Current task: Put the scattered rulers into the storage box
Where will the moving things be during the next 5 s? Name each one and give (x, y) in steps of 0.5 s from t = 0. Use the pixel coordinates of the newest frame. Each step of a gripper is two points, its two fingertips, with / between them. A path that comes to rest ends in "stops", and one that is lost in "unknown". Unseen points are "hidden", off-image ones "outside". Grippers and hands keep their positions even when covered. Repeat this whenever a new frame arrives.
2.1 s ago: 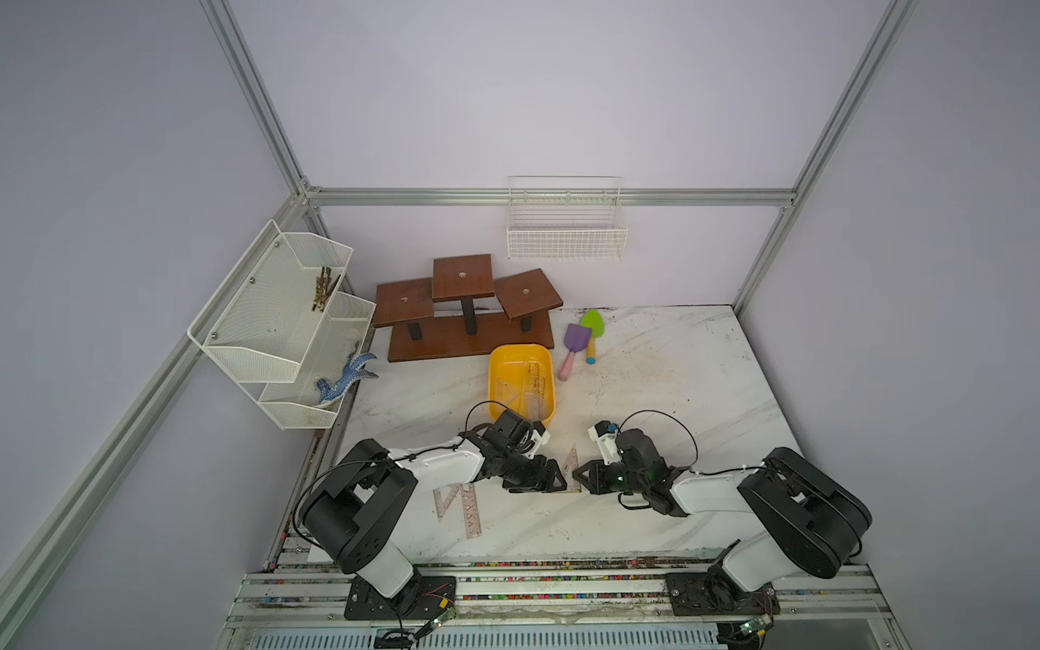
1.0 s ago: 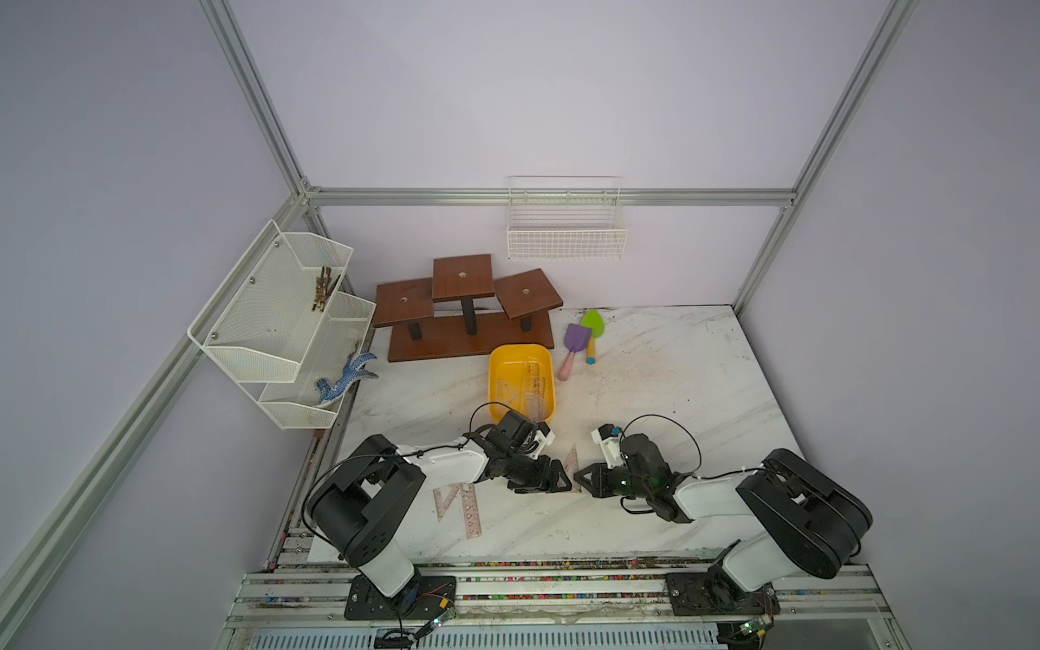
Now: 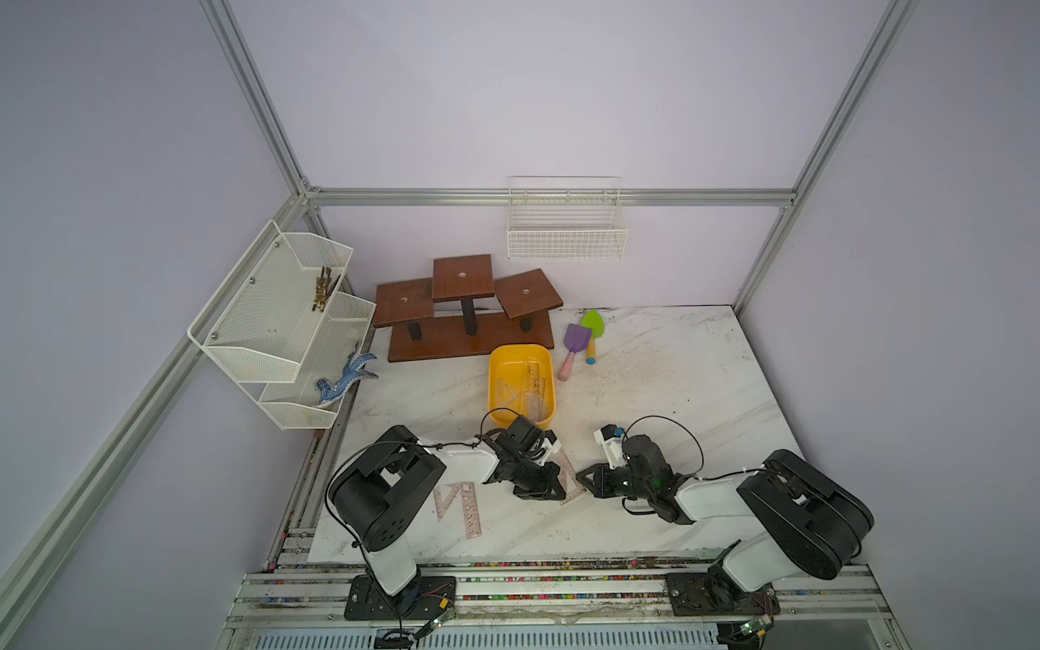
pink triangle ruler: (570, 481) (567, 468) (533, 390) (536, 399) stops
long pink straight ruler: (468, 492) (468, 492) (468, 492) (468, 492) (468, 492) (468, 492) (470, 492) (483, 494) (497, 499) (502, 500) (507, 500)
robot's left gripper: (563, 497)/(564, 497) (563, 486)/(564, 486) (535, 405)/(536, 405) (536, 409)/(537, 408) (524, 408)/(541, 406) (465, 455)/(488, 447) (468, 488)/(489, 478) (488, 489)/(507, 480) (482, 490)/(503, 480) (495, 505)/(516, 498) (483, 499)/(501, 490)
robot's right gripper: (577, 478)/(580, 478) (590, 467)/(594, 466) (577, 449)/(581, 449) (574, 439)/(577, 439) (570, 436)/(573, 436) (514, 466)/(518, 464) (500, 486)/(505, 484) (513, 483)/(518, 481) (515, 485)/(520, 483) (511, 484)/(515, 483) (505, 481)/(506, 481)

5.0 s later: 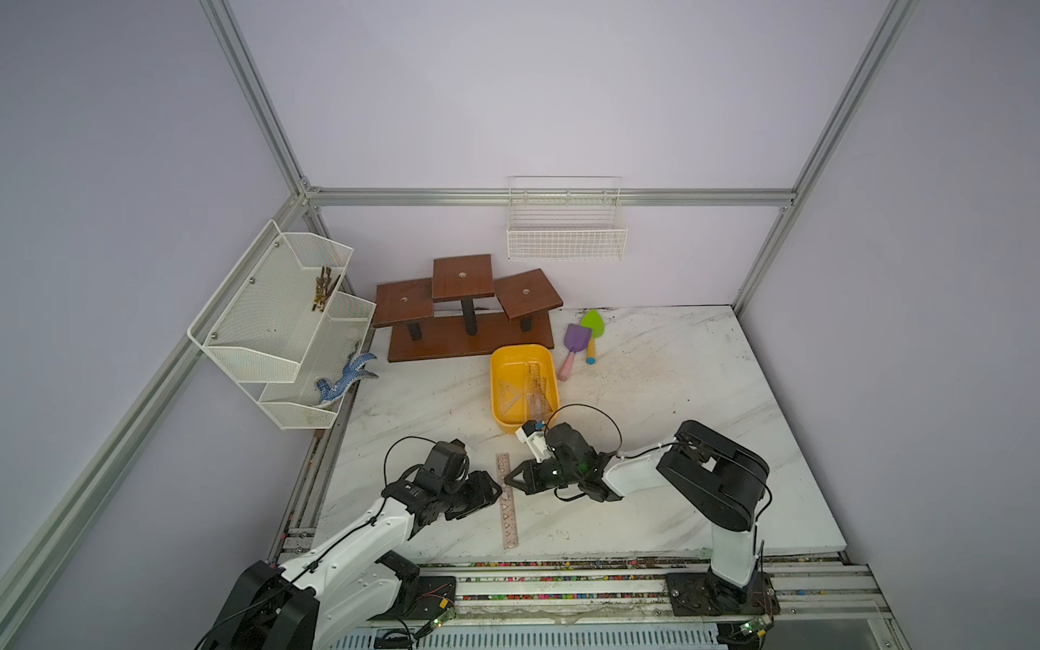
long pink straight ruler: (507, 500) (507, 500) (507, 500) (507, 499) (506, 503) (513, 479) (520, 421) (524, 391) (525, 388) stops
robot's left gripper: (483, 499)/(501, 490) (490, 495)/(508, 486) (495, 492)/(512, 483) (503, 489)/(513, 483) (507, 492)/(508, 491) (510, 486)/(511, 486) (524, 402)/(524, 402) (526, 383)/(526, 383) (527, 376)/(528, 376) (524, 360)/(525, 360) (520, 380)/(521, 380)
robot's right gripper: (505, 481)/(506, 481) (507, 484)/(508, 483) (508, 485)/(509, 484) (510, 485)/(511, 484) (519, 487)/(520, 487) (531, 465)/(532, 465) (535, 425)/(536, 424) (534, 398)/(535, 398) stops

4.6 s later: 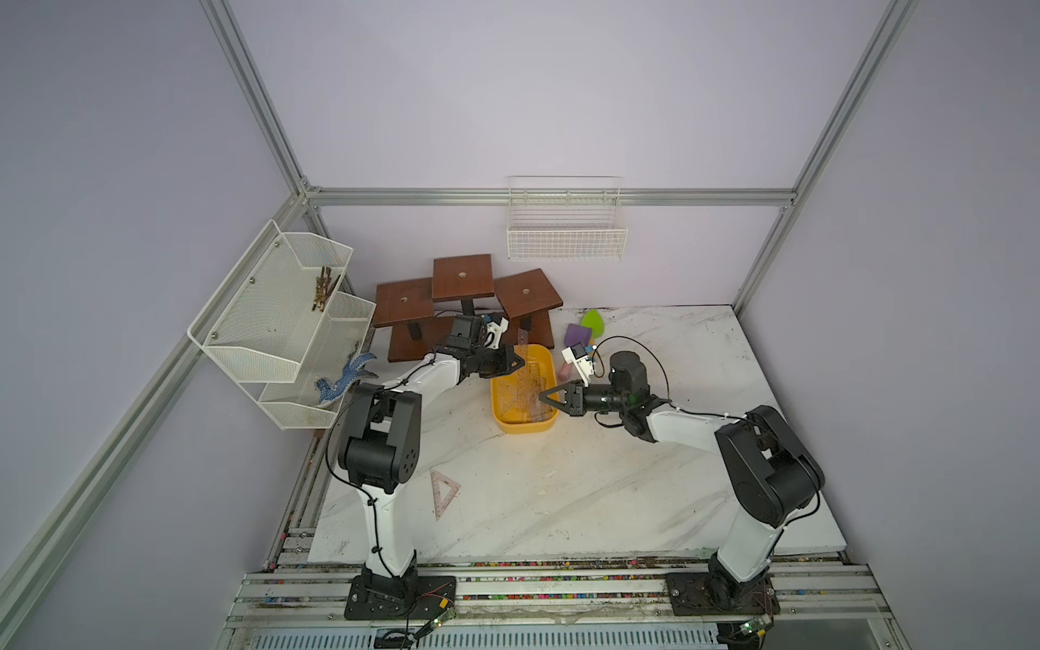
long pink straight ruler: (522, 370) (522, 384) (517, 393) stops
robot's left gripper: (524, 361)/(524, 361) (519, 383)/(520, 383) (516, 384)/(525, 381) (479, 383)/(500, 376) (417, 495)/(441, 476) (432, 501)/(454, 483) (449, 491)/(467, 477) (442, 494)/(461, 480) (447, 491)/(464, 477) (436, 495)/(454, 479) (438, 502)/(456, 485)
robot's right gripper: (540, 397)/(541, 397) (542, 395)/(542, 395) (542, 394)/(542, 394) (533, 407)/(534, 406) (491, 465)/(493, 463) (476, 469)/(478, 467) (464, 469)/(467, 467) (460, 468)/(464, 466) (471, 484)/(474, 482) (461, 474)/(463, 473) (465, 481)/(466, 481)

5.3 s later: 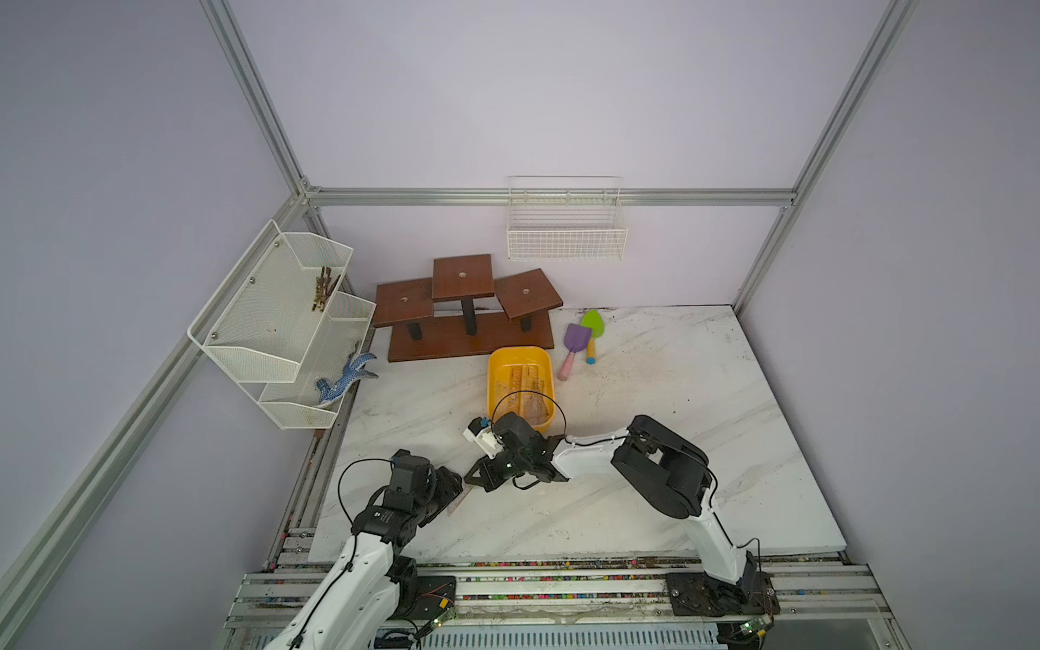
robot's left gripper: (443, 497)/(460, 480) (450, 489)/(464, 475) (453, 487)/(457, 483) (454, 486)/(458, 482) (453, 493)/(463, 483) (443, 501)/(457, 487) (435, 506)/(450, 490) (427, 511)/(446, 492) (427, 512)/(445, 492) (429, 513)/(448, 492) (439, 507)/(456, 487)

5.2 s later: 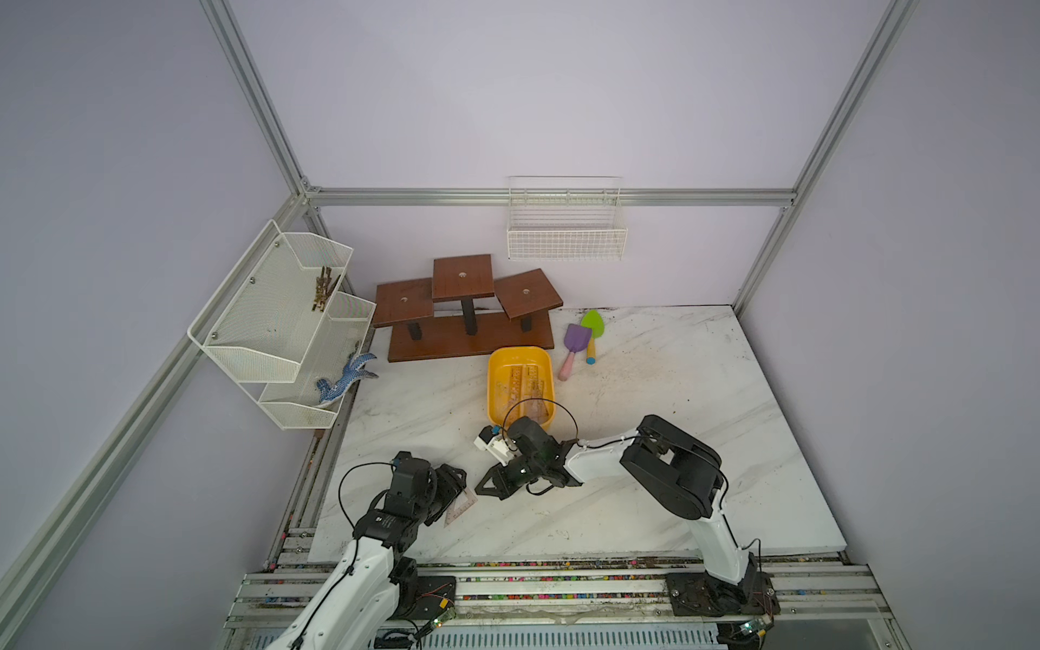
pink hollow triangle ruler: (458, 500) (468, 500) (468, 502) (474, 498) (502, 489) stops
robot's left gripper: (448, 497)/(465, 478) (468, 482)/(484, 466) (427, 488)/(444, 468) (432, 492)/(449, 472) (445, 488)/(462, 469) (464, 498)/(482, 482) (464, 503)/(483, 485) (470, 500)/(488, 483) stops
robot's right gripper: (476, 493)/(477, 492) (492, 493)/(493, 493) (460, 497)/(461, 496) (473, 494)/(475, 493) (508, 482)/(509, 481) (514, 476)/(523, 473) (519, 490)/(527, 487) (522, 486)/(525, 485) stops

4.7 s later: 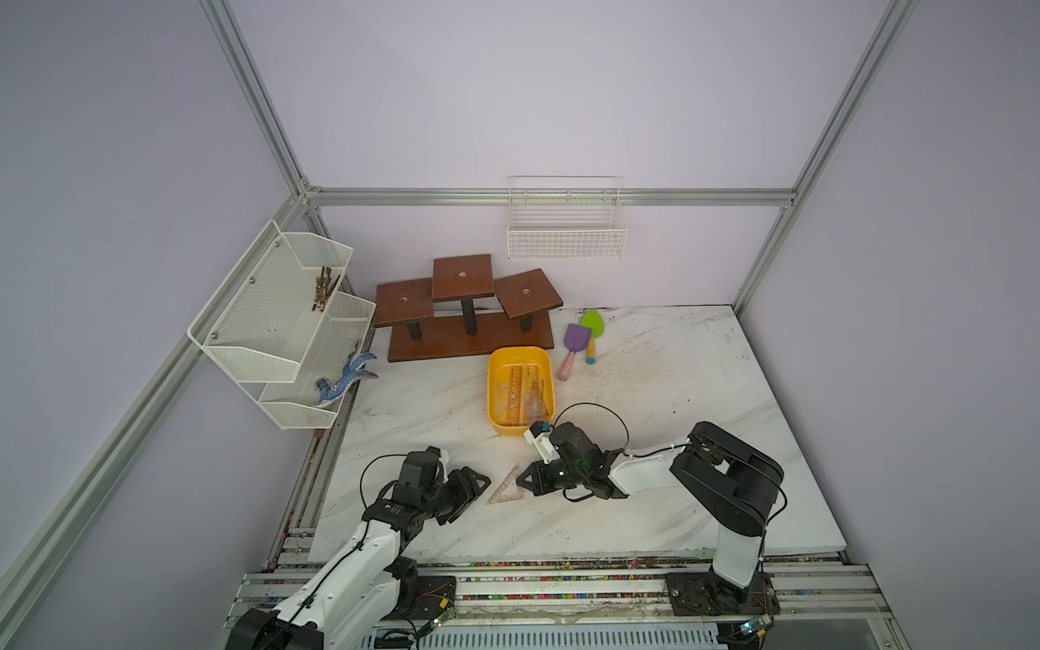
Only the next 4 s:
pink hollow triangle ruler: (509, 487) (510, 489) (511, 491) (512, 492) (517, 455) (523, 417) (528, 395) stops
robot's left gripper: (473, 500)/(490, 484) (477, 500)/(492, 483) (495, 498)/(504, 488) (504, 495)/(505, 495) (508, 447)/(509, 447) (528, 389)/(528, 389) (532, 394)/(532, 393) (488, 392)/(524, 385) (429, 378)/(474, 381)
robot's right gripper: (518, 482)/(520, 482) (519, 483)/(521, 483) (519, 483)/(521, 483) (521, 483)/(523, 482) (550, 434)/(553, 433) (574, 401)/(578, 400) (579, 392)/(583, 392) (595, 376)/(627, 372) (650, 408)/(694, 408)

